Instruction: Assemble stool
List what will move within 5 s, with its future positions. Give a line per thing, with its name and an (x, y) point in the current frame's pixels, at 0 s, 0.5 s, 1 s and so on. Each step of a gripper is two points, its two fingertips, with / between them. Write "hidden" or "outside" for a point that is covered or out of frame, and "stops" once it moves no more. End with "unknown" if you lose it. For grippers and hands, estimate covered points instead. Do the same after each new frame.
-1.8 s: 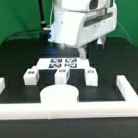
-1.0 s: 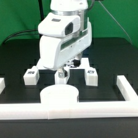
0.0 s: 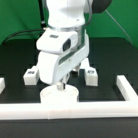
round white stool seat: (60, 95) (60, 95) (60, 95) (64, 95) (70, 95) (78, 95) (95, 95) (102, 94) (105, 94) stops
gripper: (62, 89)/(73, 79) (63, 94)/(74, 83) (64, 95)/(73, 87) (68, 91)/(69, 90) (70, 91)/(70, 91) (89, 91)/(90, 90) (103, 89)/(103, 89) (116, 87)/(116, 87) (111, 89)/(118, 82) (96, 73)/(108, 62) (86, 71)/(100, 61)

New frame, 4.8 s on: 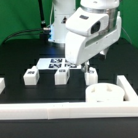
white stool leg with tags: (91, 77) (91, 77) (91, 77) (91, 77) (91, 77) (91, 77) (91, 77) hidden hidden (93, 57) (95, 56)
gripper: (87, 70)/(100, 61) (86, 71)/(100, 62) (79, 70)/(101, 67) (78, 71)/(99, 69) (79, 74)/(100, 72) (80, 74)/(101, 72) (80, 76)/(101, 74) (85, 77)/(95, 76) (86, 74)/(96, 73) (87, 57)/(98, 55) (88, 57)/(99, 54)

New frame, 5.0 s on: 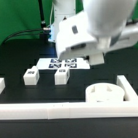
white stool leg with tags: (95, 56) (97, 54) (99, 52) (110, 56) (122, 60) (124, 64) (124, 69) (124, 72) (122, 75) (122, 78) (124, 80)
gripper: (88, 57)/(99, 54) (89, 49)/(102, 47) (91, 50)/(104, 48) (106, 56)/(118, 54) (116, 59)/(128, 57) (122, 64)/(133, 62) (117, 66)/(128, 65) (117, 72)/(127, 70) (115, 74)/(125, 73) (118, 77)/(128, 76) (113, 78)/(132, 75)

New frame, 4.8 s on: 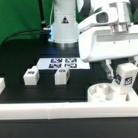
gripper: (115, 78)/(130, 76) (113, 72)/(134, 69) (115, 60)/(136, 57) (118, 59)/outside (119, 61)/(137, 56) (128, 66)/(132, 59) (135, 70)/(125, 62) (131, 75)/(119, 67) (126, 74)/(120, 69) (122, 73)/(123, 69) (119, 73)/(126, 69)

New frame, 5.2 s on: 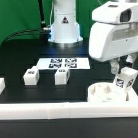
round white stool seat: (107, 94) (107, 94) (107, 94) (107, 93) (107, 92) (104, 94) stops
white stool leg with tags: (125, 82) (122, 82) (120, 82) (119, 81) (120, 80) (113, 81) stops
gripper: (118, 72)/(127, 70) (115, 70)/(129, 70) (116, 69)/(129, 71) (119, 69)/(129, 71) (124, 68)/(130, 71) (123, 56)/outside (121, 57)/outside (114, 59)/outside (108, 61)/(130, 55) (117, 71)/(128, 62) (119, 77)/(125, 66)

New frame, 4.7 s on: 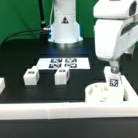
round white stool seat: (104, 94) (104, 94) (104, 94) (104, 94) (106, 94) (107, 94) (107, 94) (107, 94) (107, 94) (106, 93) (107, 93)
white stool leg with tags: (113, 81) (113, 81) (113, 81) (112, 82) (116, 82) (120, 81) (121, 81) (122, 81) (124, 82) (125, 83) (124, 83)
gripper: (117, 71)/(126, 62) (121, 80)/(126, 69) (115, 82)/(120, 71) (116, 80)/(119, 74) (115, 80)/(123, 75) (115, 79)/(128, 76) (115, 78)/(129, 78) (116, 76)/(128, 79) (117, 76)/(126, 80) (122, 76)/(123, 80) (123, 75)/(120, 80)

